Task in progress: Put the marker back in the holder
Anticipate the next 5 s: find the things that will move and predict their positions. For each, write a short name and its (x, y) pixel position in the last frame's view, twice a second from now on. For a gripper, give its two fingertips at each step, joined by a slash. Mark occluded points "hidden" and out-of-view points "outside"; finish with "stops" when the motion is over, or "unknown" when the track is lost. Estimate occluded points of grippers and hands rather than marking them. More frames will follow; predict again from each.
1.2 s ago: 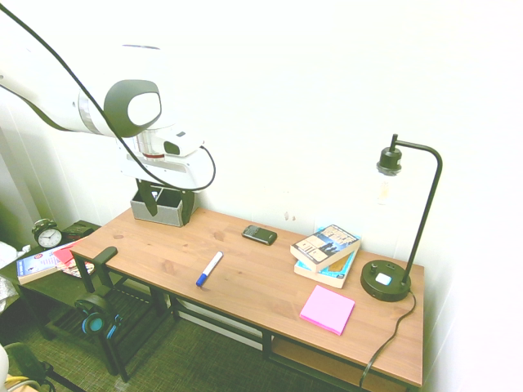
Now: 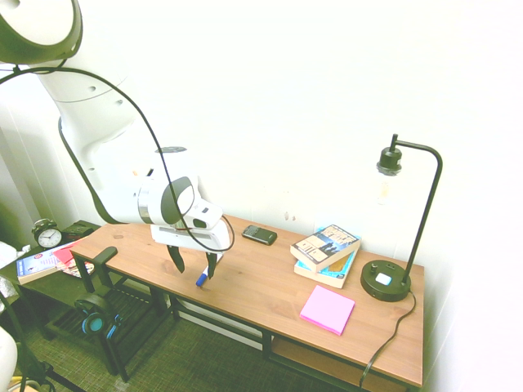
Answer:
white marker with blue cap: (209, 269) (208, 268) (207, 268) (196, 258) (171, 217) (151, 171) (157, 171) hidden hidden hidden hidden
gripper: (210, 274)/(184, 268) (214, 270)/(189, 265) (209, 272)/(192, 268) (203, 272)/(197, 271) (149, 202)/(147, 201) (144, 171)/(143, 169) (156, 181)/(155, 180) (164, 180)/(163, 178) (167, 183)/(165, 178) (171, 175)/(164, 159) (192, 187)/(170, 172)

